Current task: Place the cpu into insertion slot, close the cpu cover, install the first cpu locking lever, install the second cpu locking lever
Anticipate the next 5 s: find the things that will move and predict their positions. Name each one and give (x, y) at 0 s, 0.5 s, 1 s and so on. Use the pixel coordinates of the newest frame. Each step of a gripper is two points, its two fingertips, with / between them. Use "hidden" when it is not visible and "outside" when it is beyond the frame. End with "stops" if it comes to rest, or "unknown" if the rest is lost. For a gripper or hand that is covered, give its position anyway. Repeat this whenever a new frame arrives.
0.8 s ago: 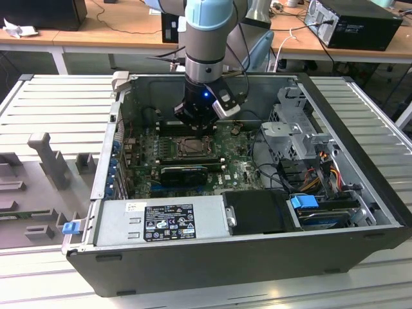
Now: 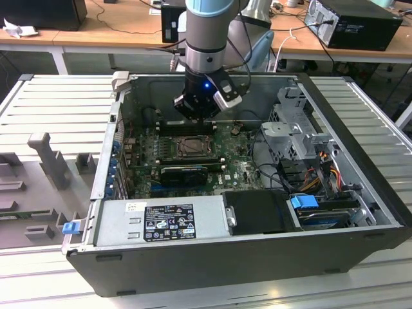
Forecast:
gripper: (199, 130)/(199, 130) (199, 131)/(199, 131) (199, 132)/(199, 132) (200, 126)/(200, 126) (200, 126)/(200, 126) (201, 132)/(201, 132) (202, 139)/(202, 139) (202, 144)/(202, 144) (201, 148)/(201, 149) (195, 151)/(195, 151) (188, 153)/(188, 153)

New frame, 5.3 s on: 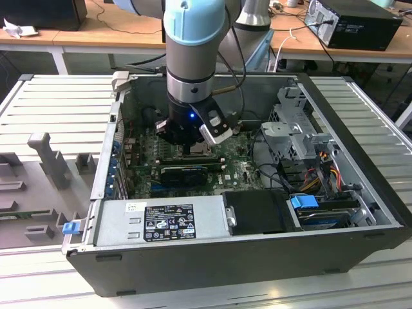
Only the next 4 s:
gripper: (186, 154)/(185, 154) (184, 156)/(184, 156) (183, 154)/(183, 154) (181, 156)/(181, 156) (179, 158)/(179, 158) (178, 158)/(178, 158) stops

